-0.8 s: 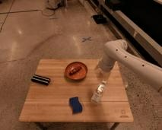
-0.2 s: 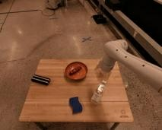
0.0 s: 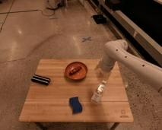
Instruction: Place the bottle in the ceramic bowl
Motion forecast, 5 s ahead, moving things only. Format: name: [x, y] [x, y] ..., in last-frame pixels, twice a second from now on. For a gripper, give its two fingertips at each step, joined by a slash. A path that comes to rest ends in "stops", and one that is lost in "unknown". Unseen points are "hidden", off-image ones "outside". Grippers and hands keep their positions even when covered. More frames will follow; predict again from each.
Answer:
clear plastic bottle: [99, 92] [99, 92] [99, 92] [99, 92] [99, 92] [99, 92] [98, 92] [98, 91] [96, 87] [87, 80] [82, 75]
robot's right gripper: [104, 80]/[94, 69] [104, 80]/[94, 69] [104, 80]/[94, 69] [105, 82]/[94, 72] [106, 86]/[94, 78] [106, 91]/[94, 84] [100, 94]/[91, 89] [97, 92]/[95, 91] [94, 86]/[93, 85] [83, 80]/[83, 79] [77, 73]/[76, 73]

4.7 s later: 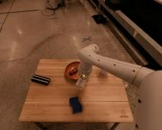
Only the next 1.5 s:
clear plastic bottle: [83, 78] [82, 73] [80, 68] [80, 64]
robot's right gripper: [80, 78]/[79, 77] [77, 71]/[76, 71] [82, 68]/[76, 67] [86, 66]/[72, 61]

